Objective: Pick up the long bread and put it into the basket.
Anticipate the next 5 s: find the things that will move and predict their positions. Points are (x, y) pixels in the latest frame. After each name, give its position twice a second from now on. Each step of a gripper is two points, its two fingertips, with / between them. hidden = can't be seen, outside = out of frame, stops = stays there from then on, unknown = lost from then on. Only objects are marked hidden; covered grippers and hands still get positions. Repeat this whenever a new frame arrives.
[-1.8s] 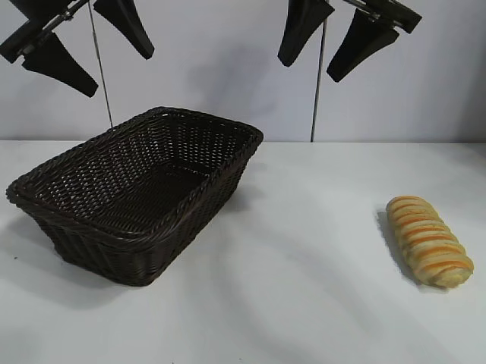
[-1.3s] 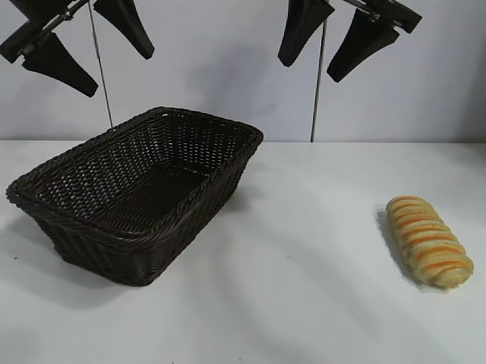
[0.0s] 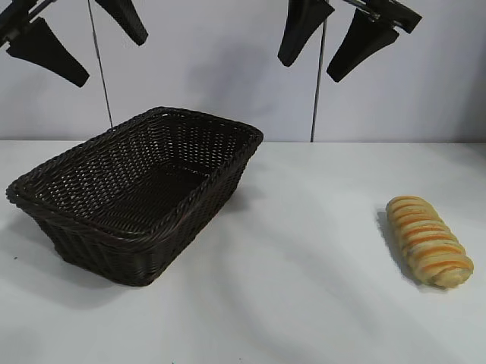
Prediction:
dark wicker basket: (137, 193) (137, 193) (137, 193) (137, 193) (137, 193) (137, 193) (150, 196) (161, 196) (154, 179) (168, 169) (188, 180)
left gripper: (84, 83)/(143, 42) (39, 136)/(109, 84) (21, 188)/(94, 123) (28, 219)/(98, 152) (38, 240)/(103, 177) (47, 260)/(108, 201) (58, 254)/(95, 217) (64, 242)/(78, 225) (48, 221)/(63, 207) (47, 192)/(67, 187) (62, 179)/(87, 178)

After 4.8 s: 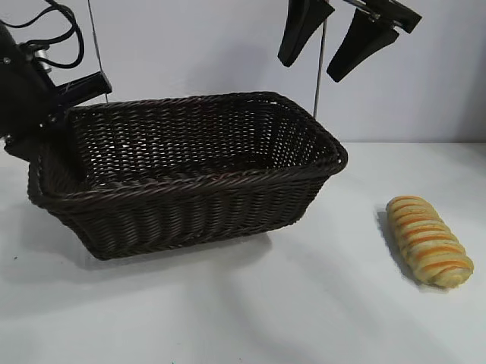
dark wicker basket: (187, 174) (190, 188) (193, 197) (195, 207) (197, 214) stops
left gripper: (57, 180)/(80, 179) (70, 176)/(97, 177) (76, 188)/(109, 185) (83, 200)/(120, 193) (82, 199)/(126, 189) (62, 162)/(116, 144) (85, 145)/(138, 120) (107, 127)/(160, 96) (118, 119)/(170, 85) (114, 121)/(167, 89) (110, 123)/(164, 93)
right gripper: (285, 64)/(333, 79) (285, 64)/(333, 79) (285, 64)/(333, 79) (285, 64)/(333, 79) (285, 64)/(333, 79) (285, 64)/(333, 79) (285, 64)/(333, 79) (285, 64)/(333, 79) (305, 66)/(354, 79) (347, 72)/(398, 78) (389, 77)/(441, 77)

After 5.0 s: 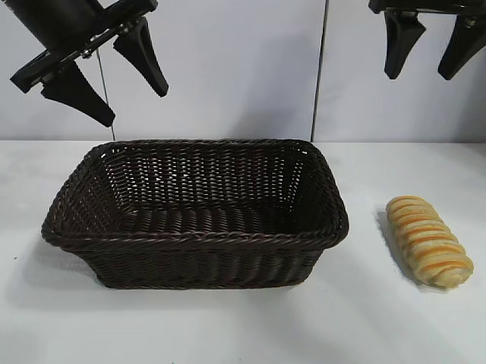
long striped bread: (428, 242) (428, 242) (428, 242) (427, 241) (426, 233) (432, 192) (428, 112) (394, 100) (310, 123) (255, 177) (242, 202)
right gripper: (392, 77)/(445, 77) (398, 129)/(452, 129) (404, 181)/(459, 180) (405, 224)/(459, 222) (404, 243)/(451, 234) (419, 200)/(450, 188) (411, 121)/(448, 104) (377, 110)/(412, 93) (295, 134)/(326, 117) (245, 187)/(268, 173) (226, 198)/(262, 188)

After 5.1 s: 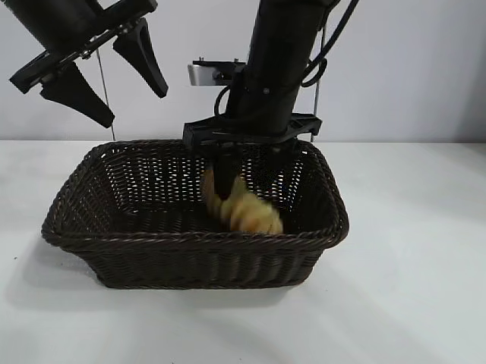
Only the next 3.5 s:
long striped bread: (241, 206) (219, 221) stops
right gripper: (223, 198)/(264, 190) (213, 136)/(257, 131) (254, 101)/(297, 101) (294, 66)/(336, 71) (314, 70)/(357, 77) (315, 85)/(360, 93) (312, 85)/(356, 94) (311, 84)/(355, 94)

